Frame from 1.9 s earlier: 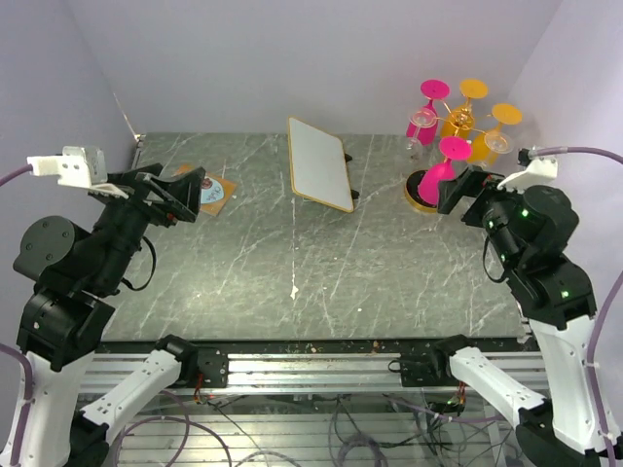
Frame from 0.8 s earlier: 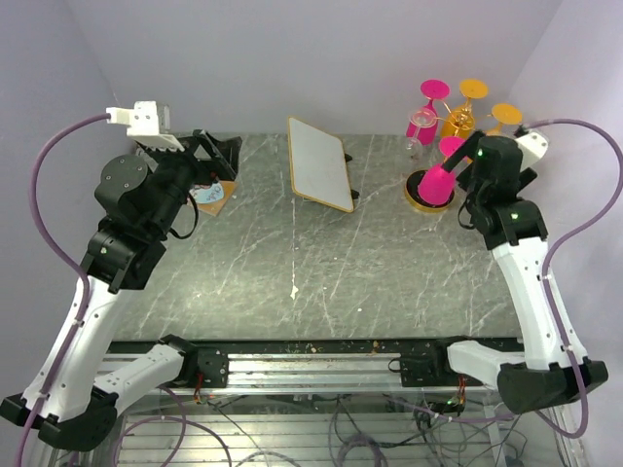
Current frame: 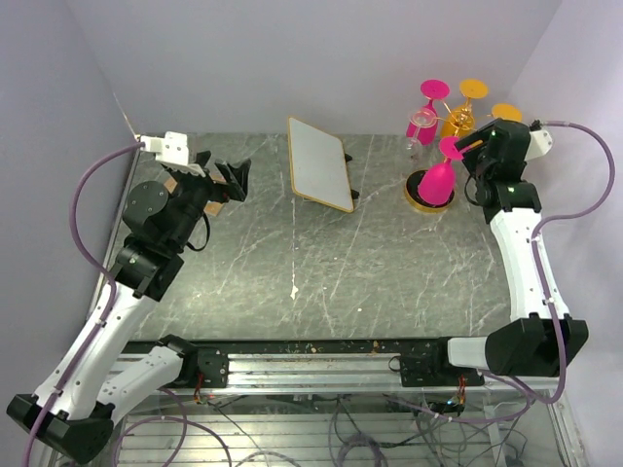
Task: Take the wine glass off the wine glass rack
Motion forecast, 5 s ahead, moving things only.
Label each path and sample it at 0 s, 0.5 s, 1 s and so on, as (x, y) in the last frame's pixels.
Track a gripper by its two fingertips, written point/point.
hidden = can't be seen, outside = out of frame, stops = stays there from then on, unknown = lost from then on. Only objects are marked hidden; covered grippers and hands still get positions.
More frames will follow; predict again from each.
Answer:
pink wine glass: (441, 175) (441, 175) (446, 176) (458, 176) (454, 175) (451, 171) (449, 165) (439, 160) (416, 163) (385, 171) (348, 181)
robot's left gripper: (210, 152)/(248, 159) (206, 151)/(244, 157) (204, 150)/(243, 157) (204, 151)/(243, 158) (204, 151)/(243, 158) (203, 151)/(242, 158) (203, 151)/(241, 158) (203, 151)/(241, 158) (206, 151)/(244, 159) (241, 165)/(271, 173) (284, 196)/(290, 196)
robot's right gripper: (464, 139)/(478, 161) (461, 147)/(468, 160) (465, 149)/(468, 155) (469, 145)/(470, 147) (467, 142)/(467, 144) (462, 137)/(462, 138) (469, 131)/(468, 132) (460, 128)/(460, 129) (440, 130)/(440, 132) (393, 144)/(393, 145) (384, 155)/(383, 156)

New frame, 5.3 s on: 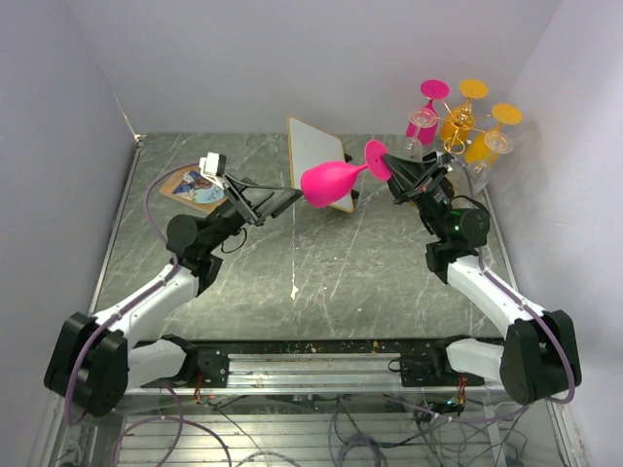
pink wine glass: (339, 178) (341, 173) (341, 175) (336, 181) (331, 187) (318, 208) (281, 240) (233, 265) stops
robot's left gripper: (300, 192)/(294, 190) (301, 200)/(290, 199) (304, 196)/(297, 194) (303, 197)/(296, 195) (304, 197)/(298, 196) (300, 211)/(300, 211) (267, 229)/(267, 229) (246, 259)/(246, 259) (235, 254)/(250, 257) (259, 159)/(285, 164) (265, 136)/(291, 146)
robot's right gripper: (382, 155)/(381, 155) (387, 155)/(386, 155) (386, 158)/(385, 158) (388, 161)/(386, 162) (377, 164)/(376, 165) (377, 190)/(365, 201) (404, 215)/(415, 234) (423, 223)/(447, 240) (429, 218)/(454, 235) (434, 226)/(460, 244) (449, 191)/(475, 211)

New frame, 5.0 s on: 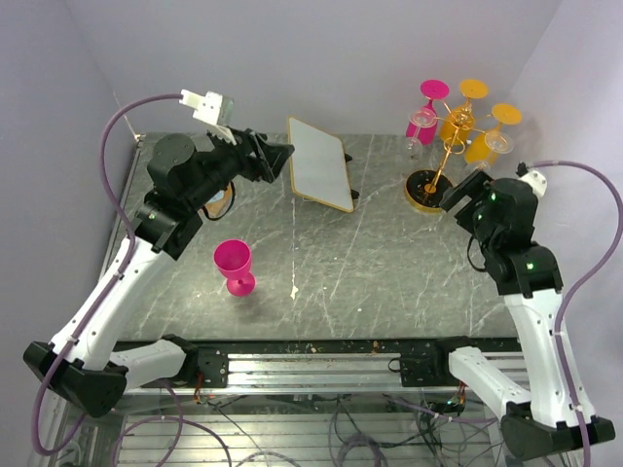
clear wine glass: (481, 168) (481, 168) (481, 168) (481, 168) (481, 169) (482, 169) (486, 171) (489, 171) (493, 167) (486, 159) (480, 156)
robot's left gripper: (265, 136)/(292, 145) (258, 143)/(285, 156) (259, 147)/(288, 160) (262, 147)/(290, 161) (263, 148)/(291, 161) (265, 149)/(292, 162) (266, 149)/(293, 162) (268, 150)/(294, 163) (269, 151)/(295, 163) (272, 152)/(298, 164) (274, 153)/(299, 165)
robot's right gripper: (448, 192)/(475, 212) (476, 140)/(498, 165) (498, 134)/(514, 159) (512, 136)/(522, 155) (507, 142)/(514, 157) (508, 143)/(511, 148) (511, 140)/(512, 143) (512, 139)/(513, 142) (508, 132)/(509, 134) (503, 122)/(503, 124) (497, 121)/(497, 123)

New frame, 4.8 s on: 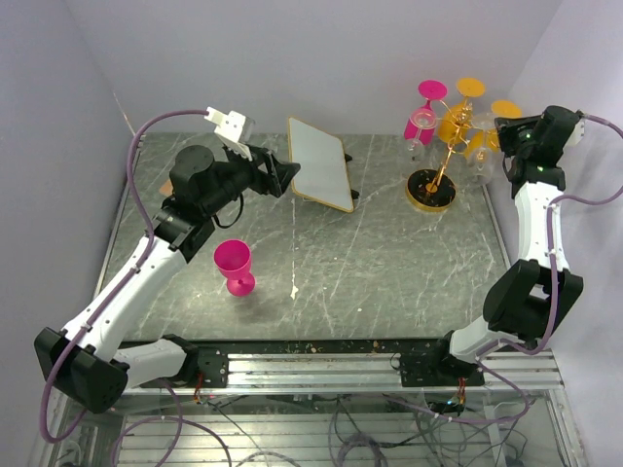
clear wine glass: (483, 154) (478, 162) (478, 181) (449, 185) (371, 191) (343, 173) (339, 165) (328, 172) (321, 175) (318, 191) (309, 211)
robot's left gripper: (274, 153)/(299, 165) (274, 153)/(299, 165) (275, 152)/(300, 165) (280, 156)/(305, 168) (286, 172)/(306, 181) (293, 187)/(299, 187) (295, 190)/(296, 188) (301, 188)/(297, 187) (297, 185)/(295, 186) (297, 194)/(297, 194) (296, 212)/(296, 212)
robot's right gripper: (498, 120)/(498, 122) (498, 128)/(498, 130) (502, 153)/(502, 154) (471, 158)/(471, 160) (391, 165)/(391, 166) (384, 144)/(383, 145) (387, 138)/(385, 139) (375, 144)/(373, 145) (375, 145)/(373, 145) (370, 172)/(364, 181) (391, 205)/(411, 225)

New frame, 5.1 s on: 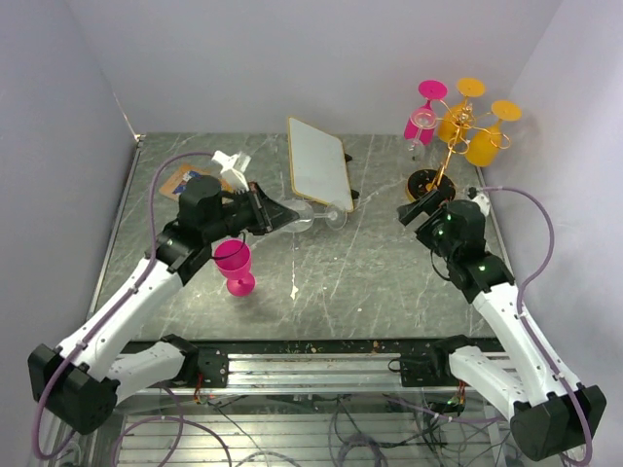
clear wine glass: (306, 216) (292, 246) (277, 255) (273, 258) stops
robot's left gripper: (297, 215)/(297, 215) (300, 246)/(300, 246) (289, 253)/(289, 253) (285, 259)/(285, 259) (279, 260)/(287, 263) (281, 186)/(306, 196) (284, 139)/(313, 154) (287, 155)/(314, 169) (281, 152)/(309, 167) stops
robot's right gripper: (401, 208)/(425, 229) (413, 204)/(446, 220) (416, 207)/(450, 221) (415, 208)/(449, 221) (414, 208)/(449, 221) (416, 211)/(451, 224) (427, 190)/(462, 208) (427, 140)/(457, 166) (422, 107)/(446, 129) (426, 111)/(448, 124) (423, 114)/(440, 124)

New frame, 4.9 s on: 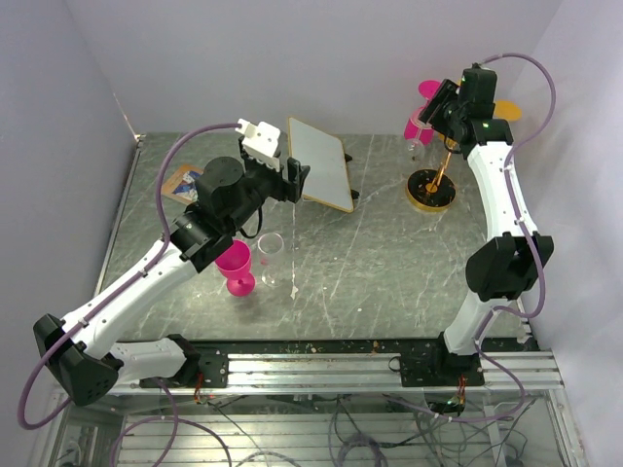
clear wine glass: (415, 148) (414, 148) (414, 148) (416, 149) (419, 149) (420, 149) (425, 144) (428, 132) (424, 119) (384, 122) (364, 130)
robot's right gripper: (422, 114)/(439, 124) (428, 116)/(439, 123) (429, 117)/(433, 120) (432, 117)/(435, 119) (437, 118)/(438, 120) (437, 117)/(437, 119) (441, 110)/(441, 111) (448, 101)/(448, 103) (445, 88)/(445, 90) (400, 87)/(400, 89) (380, 102)/(380, 103)

